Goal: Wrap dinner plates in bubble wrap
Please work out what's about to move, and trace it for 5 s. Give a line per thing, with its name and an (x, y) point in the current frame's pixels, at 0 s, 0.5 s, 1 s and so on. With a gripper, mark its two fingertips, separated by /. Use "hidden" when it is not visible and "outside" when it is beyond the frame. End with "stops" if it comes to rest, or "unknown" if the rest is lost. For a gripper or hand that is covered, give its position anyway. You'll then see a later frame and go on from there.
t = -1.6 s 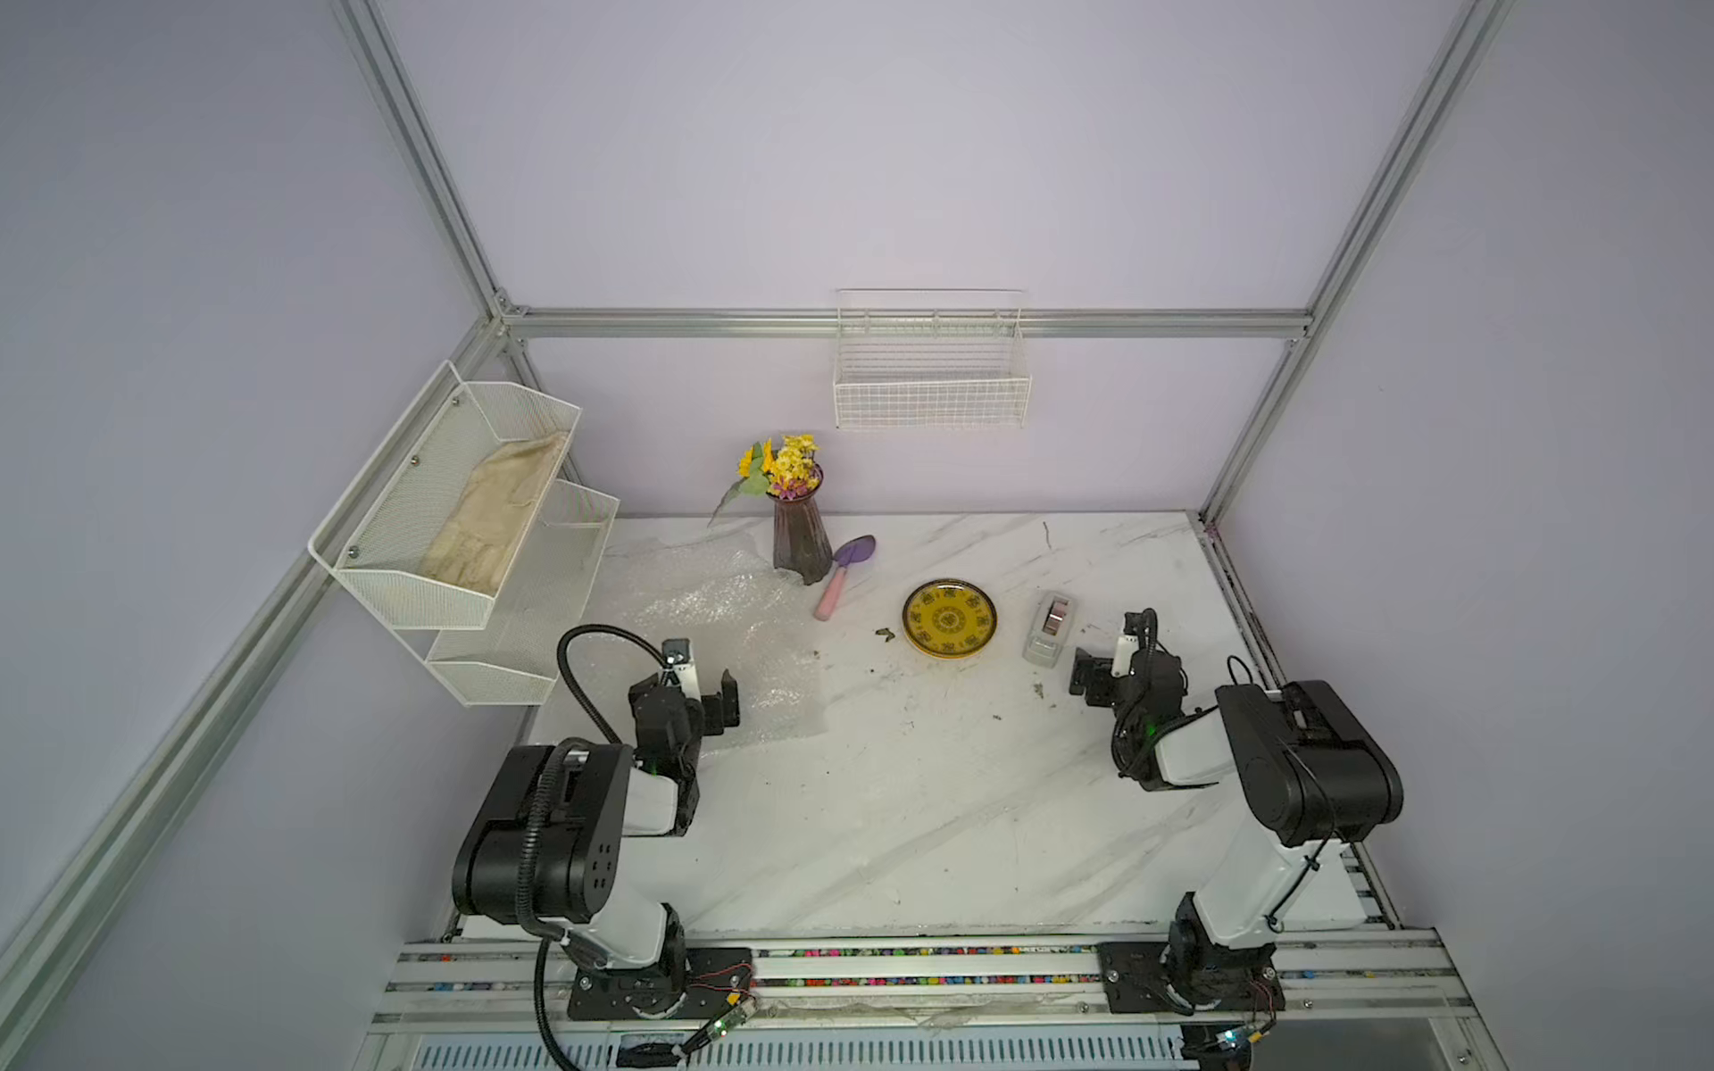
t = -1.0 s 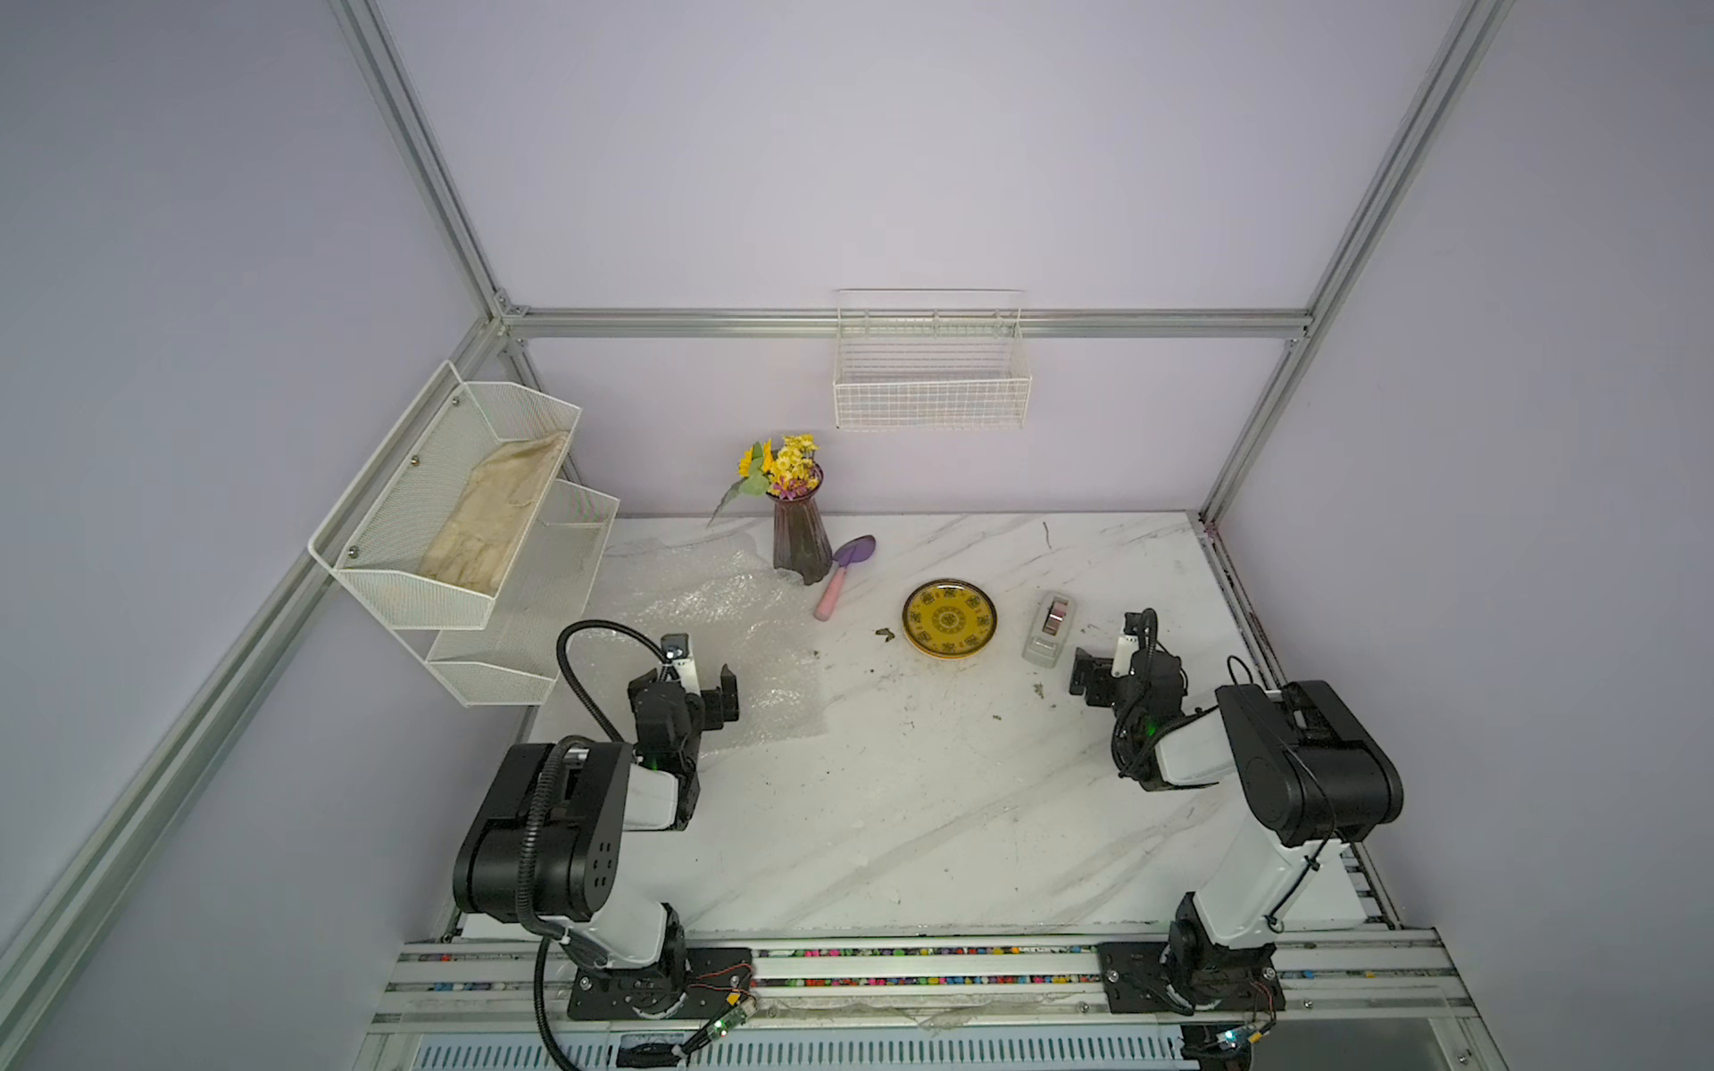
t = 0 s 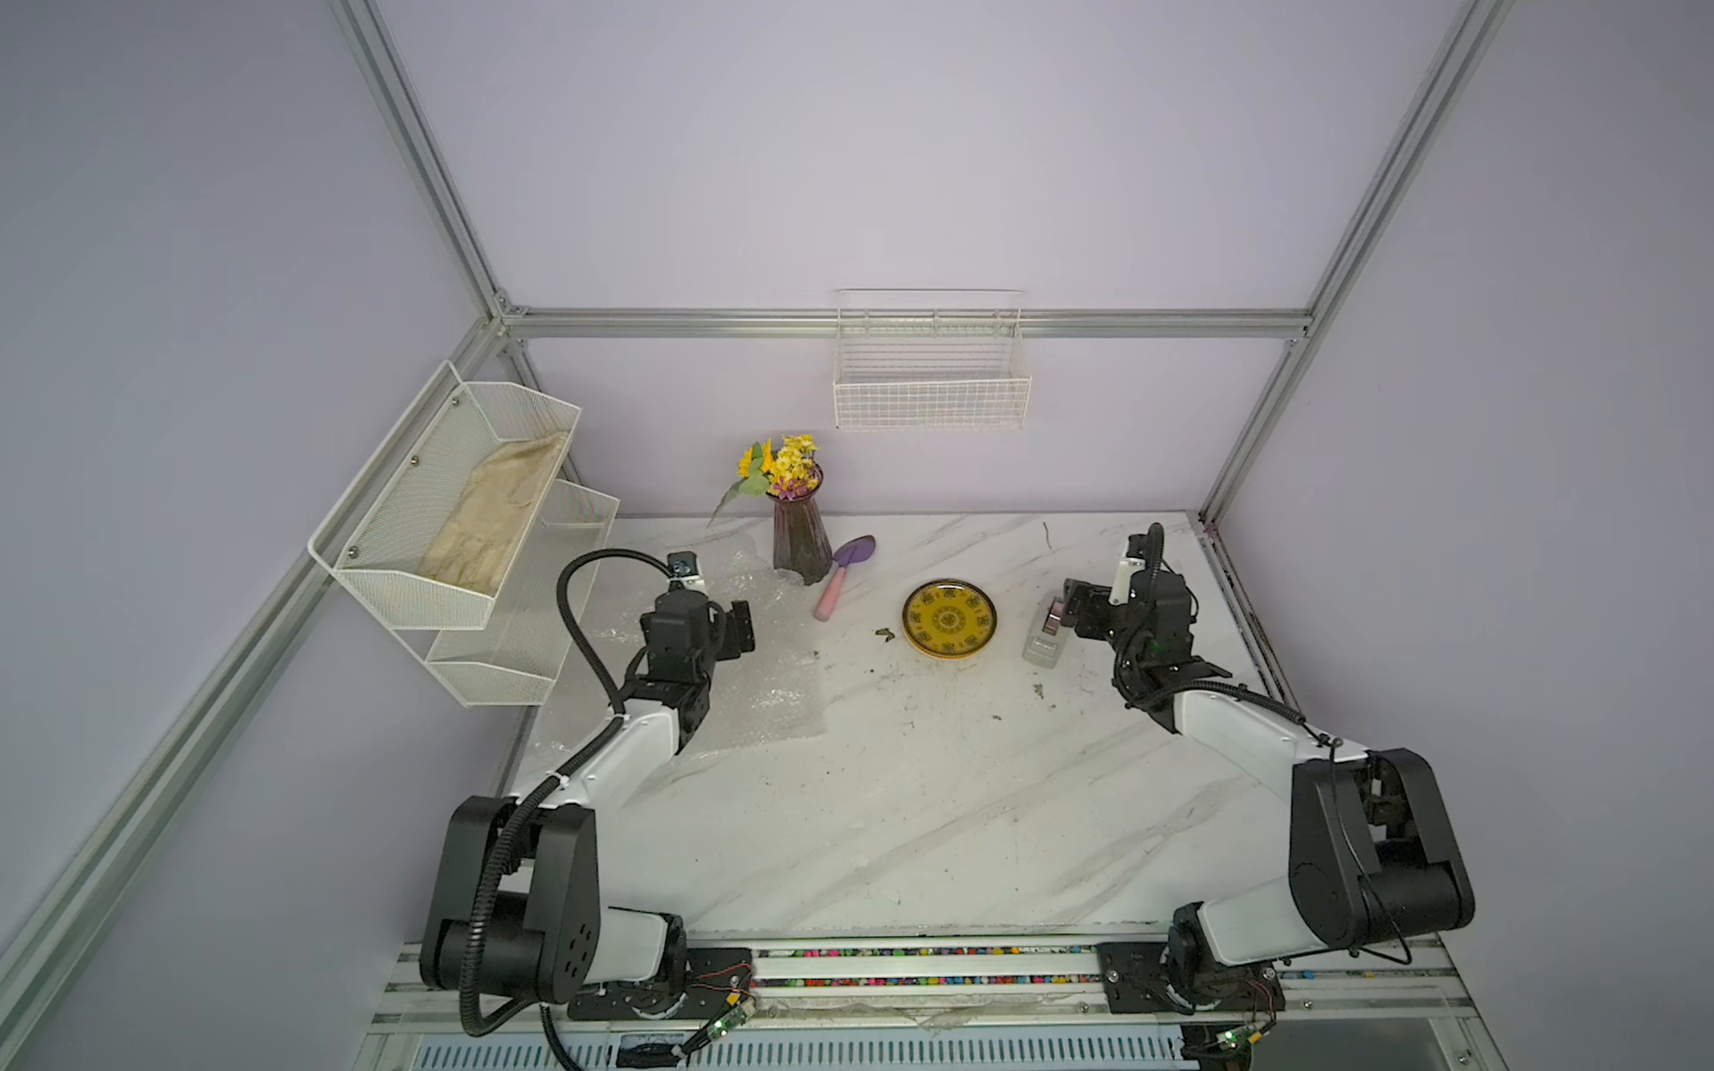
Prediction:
clear bubble wrap sheet: (702, 651) (702, 654) (702, 657) (717, 665) (756, 683) (801, 702) (870, 730) (940, 758) stops
robot's left gripper: (677, 610)/(738, 604) (733, 678)/(788, 670) (713, 672)/(770, 658) (716, 683)/(772, 668) (697, 671)/(756, 655) (742, 706)/(797, 695) (769, 728)/(822, 718) (803, 712)/(833, 706) (800, 674)/(803, 674) (823, 668)/(852, 667) (812, 815)/(837, 816)
robot's right gripper: (1064, 583)/(1116, 590) (889, 660)/(919, 665) (811, 674)/(824, 676) (808, 684)/(809, 684) (816, 648)/(816, 649) (957, 742)/(957, 742) (1060, 769)/(1061, 769) (1088, 779)/(1088, 779) (1076, 781)/(1076, 782) (1051, 714)/(1086, 726) (992, 636)/(1018, 648)

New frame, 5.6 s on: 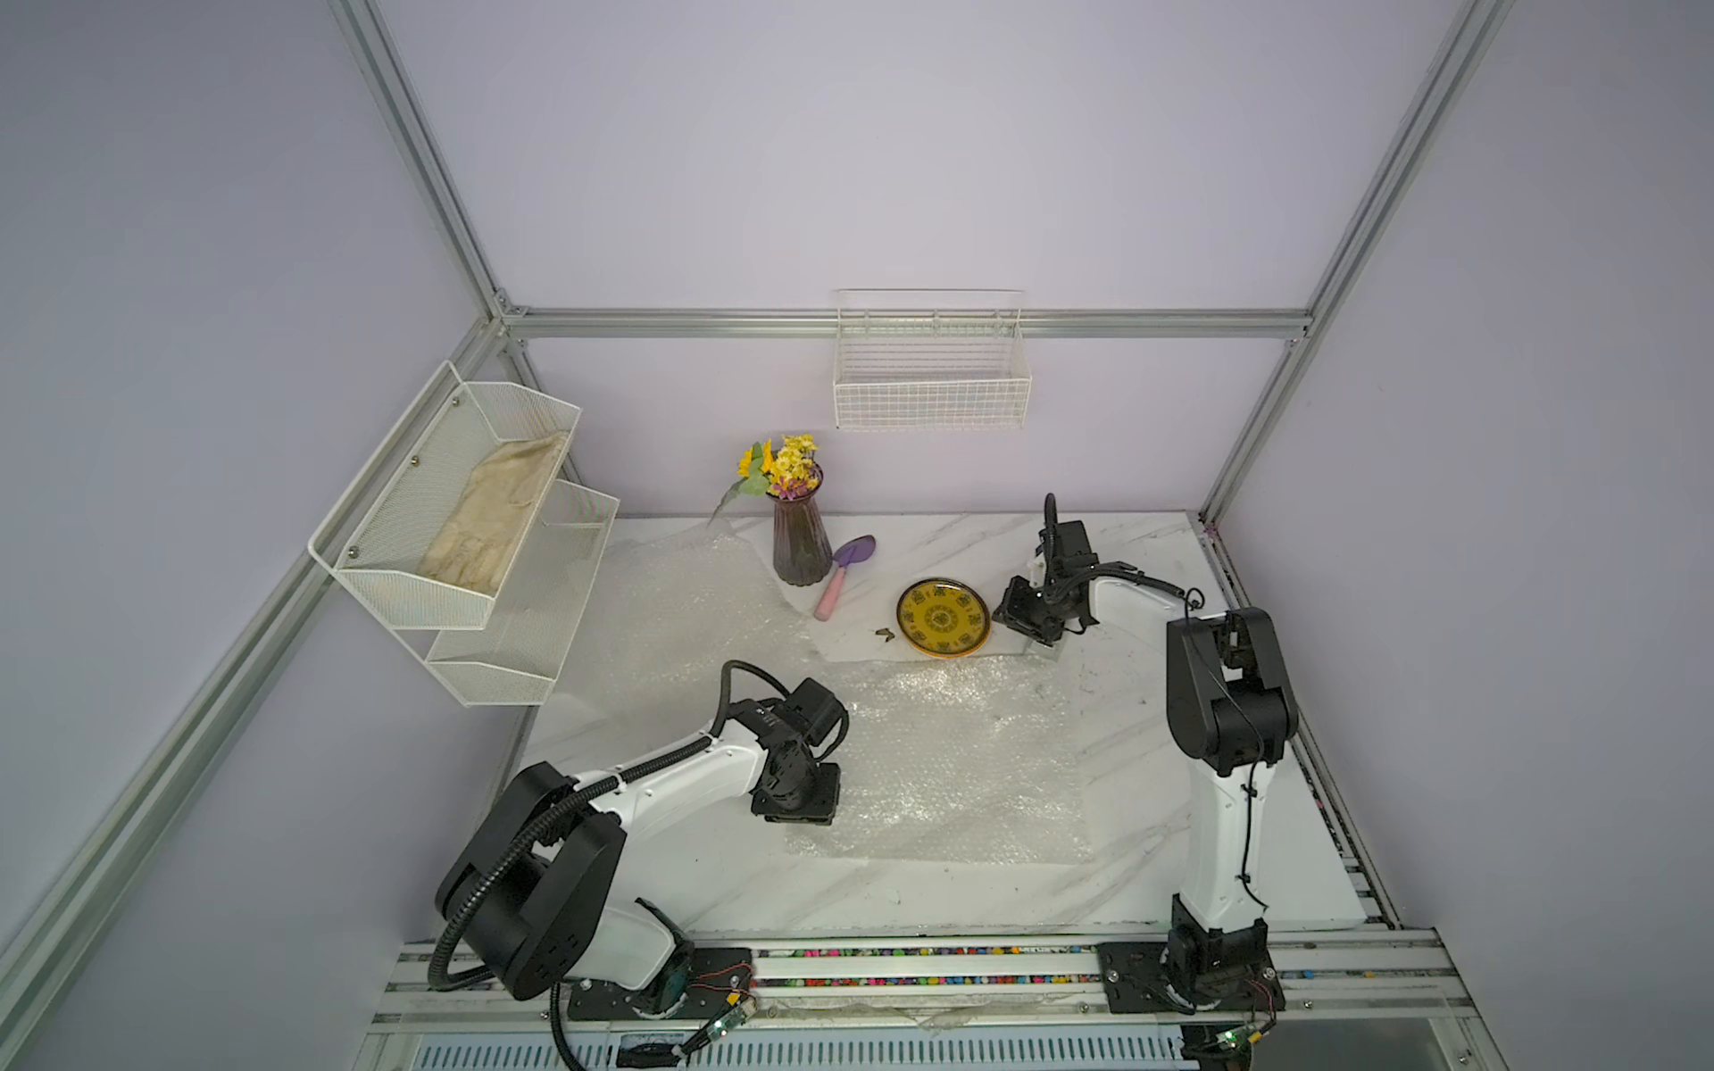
robot's left gripper: (803, 812)/(830, 813) (840, 733)/(872, 733) (870, 621)/(899, 618) (882, 615)/(910, 613) (885, 609)/(909, 607) (889, 608)/(905, 606) stops
robot's right gripper: (993, 615)/(1006, 621) (990, 610)/(999, 615) (976, 603)/(983, 607) (977, 603)/(985, 607) (978, 608)/(983, 611) stops

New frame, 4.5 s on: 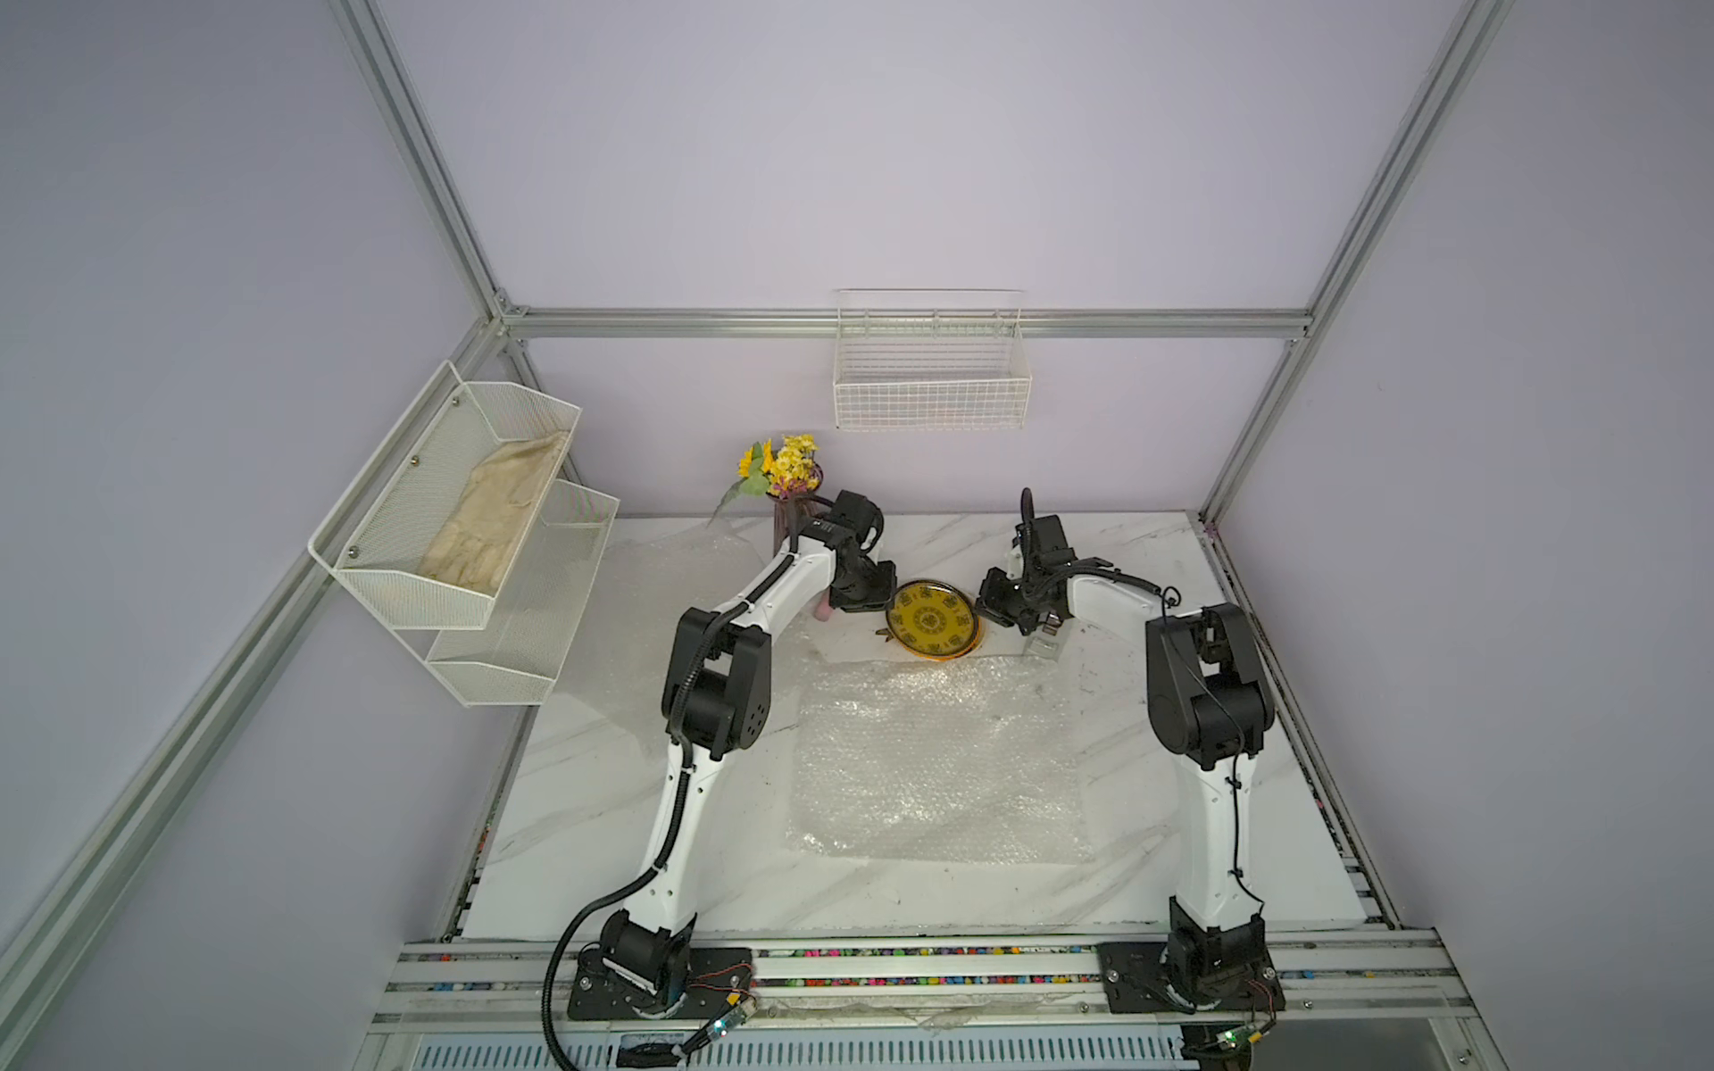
yellow patterned plate: (932, 619) (930, 619) (929, 612) (929, 602) (929, 592) (933, 671) (937, 747) (926, 754) stops
robot's left gripper: (883, 603)/(894, 602) (885, 609)/(893, 608) (887, 608)/(889, 608) (887, 597)/(887, 597) (886, 578)/(886, 578) (899, 730)/(899, 730) (891, 732)/(891, 732) (874, 746)/(881, 745) (842, 749)/(870, 745) (795, 837)/(825, 829) (794, 834)/(825, 826)
robot's right gripper: (972, 609)/(972, 609) (971, 610)/(971, 610) (970, 610)/(970, 610) (973, 606)/(973, 606) (1011, 573)/(1011, 574) (1030, 645)/(1030, 645) (1033, 659)/(1033, 659) (1034, 661)/(1034, 661) (1003, 675)/(1012, 676) (949, 815)/(963, 783) (960, 873)/(961, 838)

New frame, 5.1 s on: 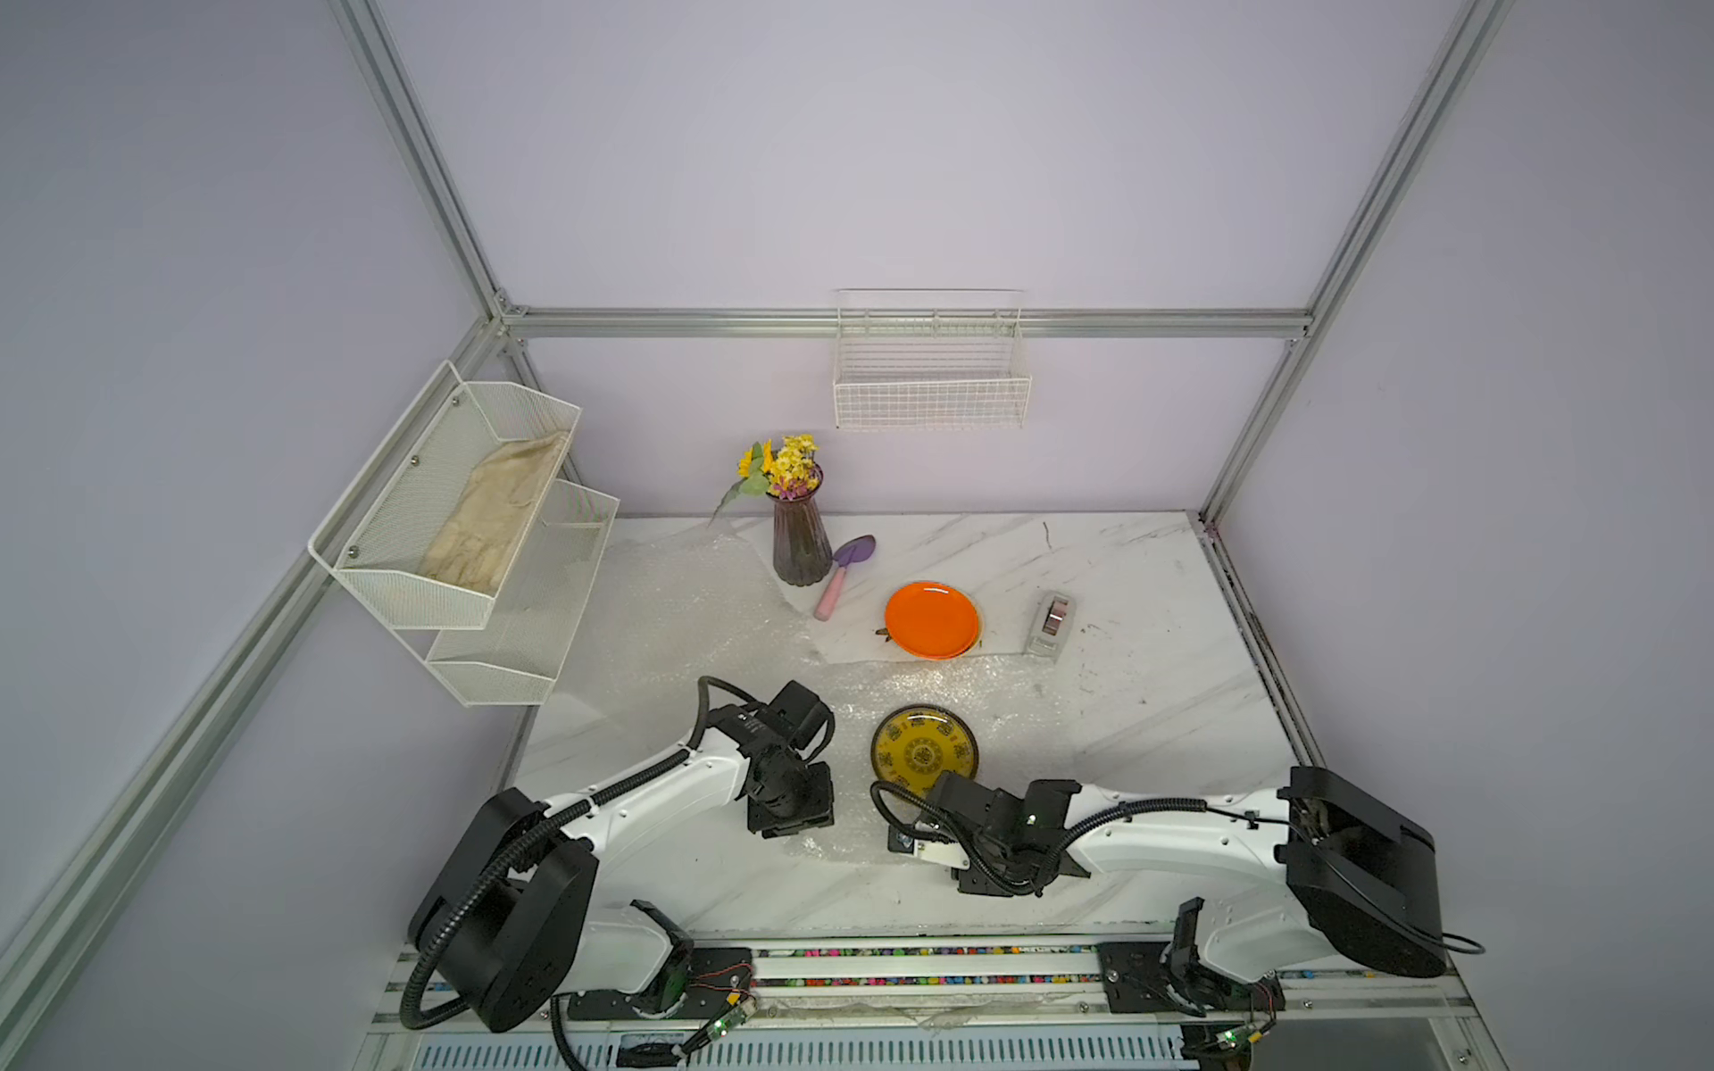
robot's left gripper: (802, 828)/(832, 820) (793, 832)/(817, 828) (794, 762)/(819, 760) (831, 747)/(856, 748) (896, 775)/(916, 778) (909, 767)/(924, 770) (944, 744)/(949, 743) (926, 760)/(929, 760) stops
robot's right gripper: (960, 863)/(961, 841) (954, 850)/(954, 850) (926, 830)/(927, 829) (921, 768)/(921, 768) (940, 760)/(940, 760) (949, 756)/(949, 756) (941, 754)/(941, 754) (944, 753)/(944, 753) (980, 727)/(1006, 730) (966, 799)/(991, 775) (1004, 828)/(1016, 793)

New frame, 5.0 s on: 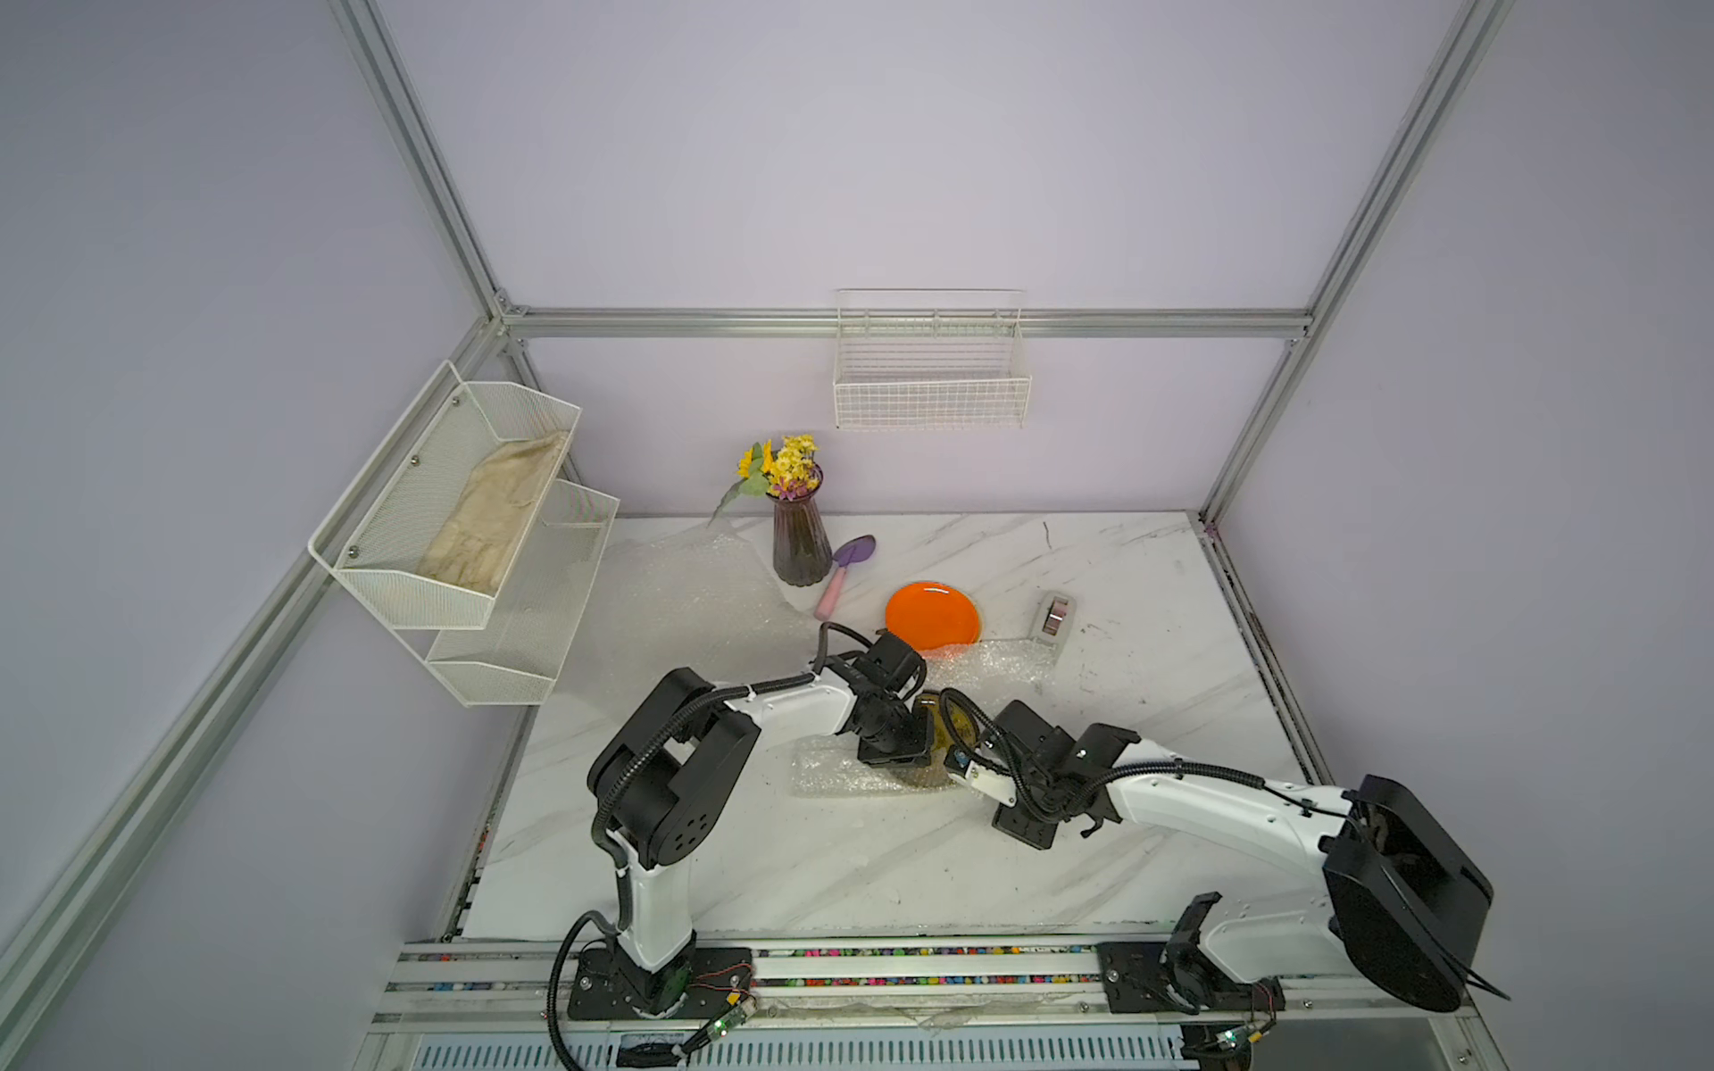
clear bubble wrap sheet: (927, 731) (925, 726) (924, 720) (926, 718) (927, 718) (927, 718) (923, 718) (902, 722) (884, 726) stops
robot's left gripper: (924, 764)/(927, 764) (924, 765)/(927, 764) (922, 765)/(925, 765) (922, 766)/(924, 765) (922, 766)/(924, 766) (921, 766)/(923, 766) (921, 766)/(923, 766) (921, 766)/(923, 766) (892, 762)/(895, 762) (885, 762)/(886, 762) (864, 744)/(891, 744)
robot's right gripper: (1004, 828)/(1016, 793) (1014, 815)/(1014, 814) (1019, 737)/(1019, 737) (1080, 695)/(1091, 692) (1081, 706)/(1121, 724) (1037, 745)/(1053, 774) (1053, 729)/(1054, 729) (951, 743)/(951, 744) (928, 759)/(928, 759) (908, 750)/(908, 750) (902, 749)/(902, 750)

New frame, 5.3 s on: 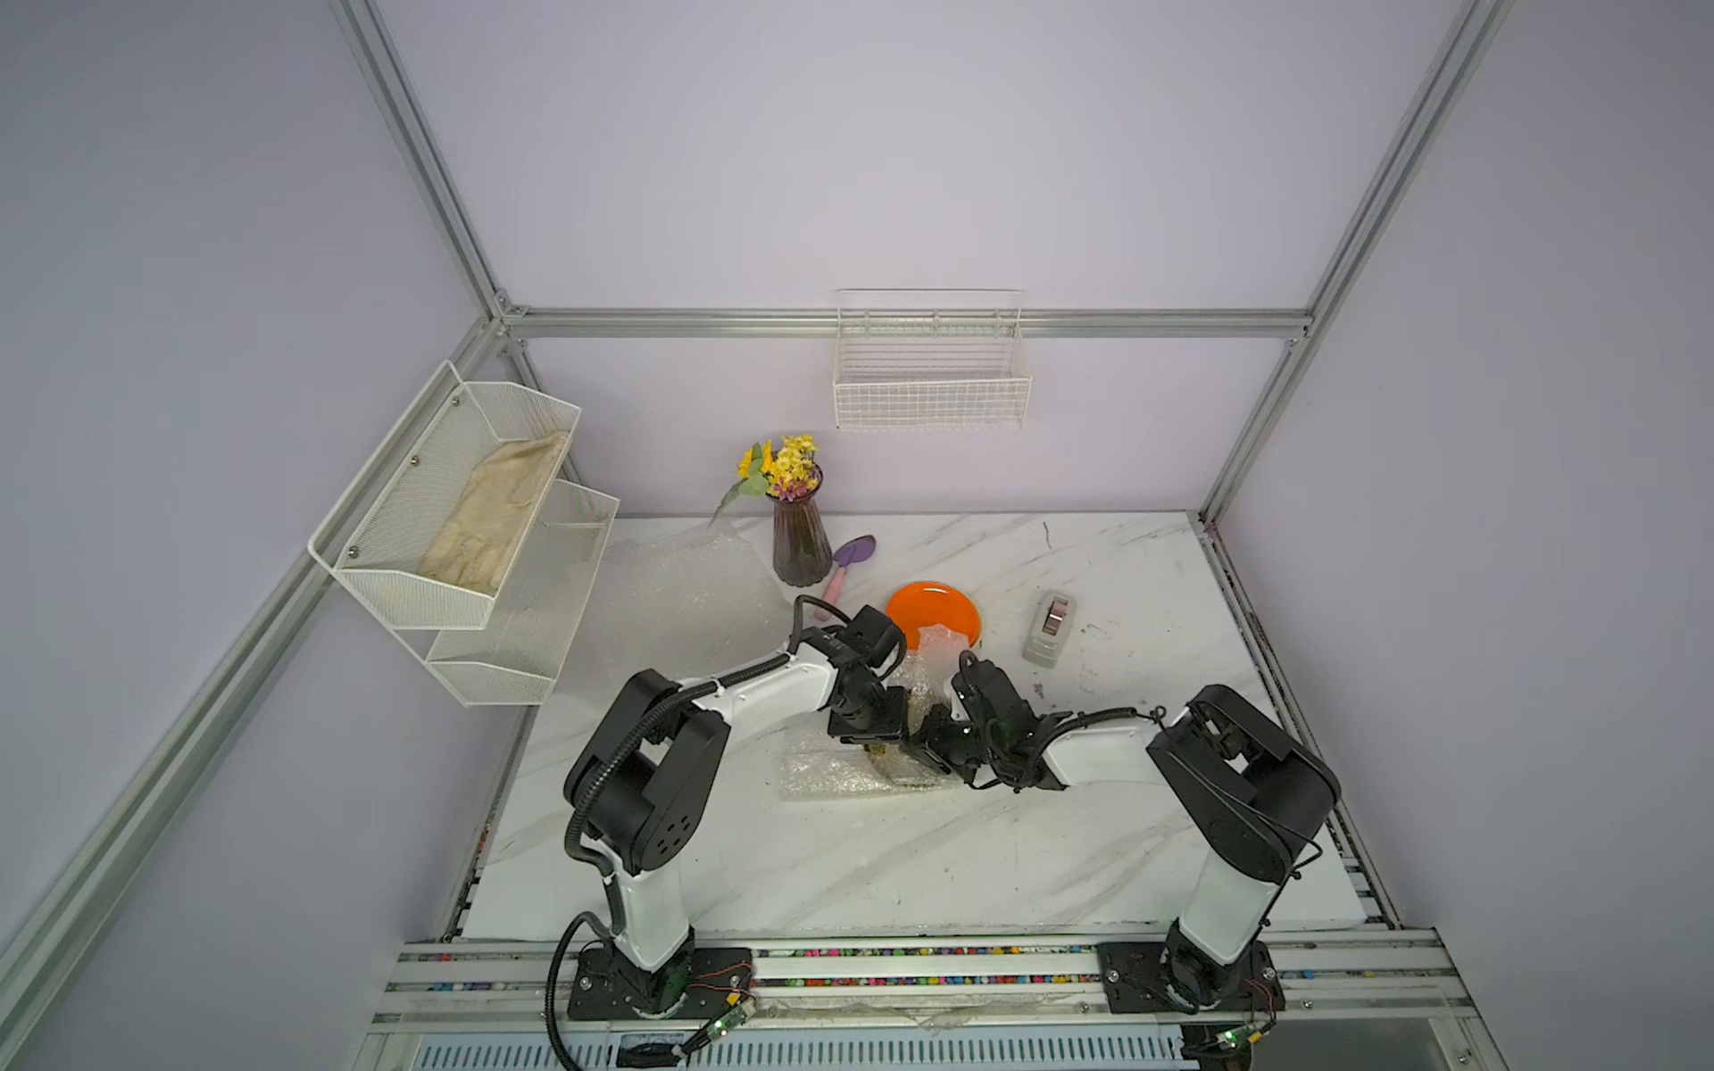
clear bubble wrap sheet: (876, 723) (874, 723) (868, 722) (866, 720) (867, 720) (868, 720) (870, 720) (884, 718) (910, 718) stops
robot's left gripper: (880, 738)/(908, 737) (894, 737)/(894, 737) (866, 734)/(868, 734) (870, 726)/(889, 725) (899, 755)/(907, 754) (900, 754)/(906, 754) (902, 756)/(906, 756) (912, 758)/(917, 759) (932, 765)/(936, 766) (928, 764)/(934, 764) (910, 761)/(943, 762)
robot's right gripper: (902, 749)/(902, 749) (906, 744)/(915, 751) (919, 755)/(921, 756) (918, 754)/(918, 754) (922, 756)/(922, 756) (972, 674)/(998, 699) (950, 652)/(961, 667) (995, 670)/(996, 670) (990, 702)/(990, 702) (939, 759)/(939, 759) (934, 756)/(934, 756)

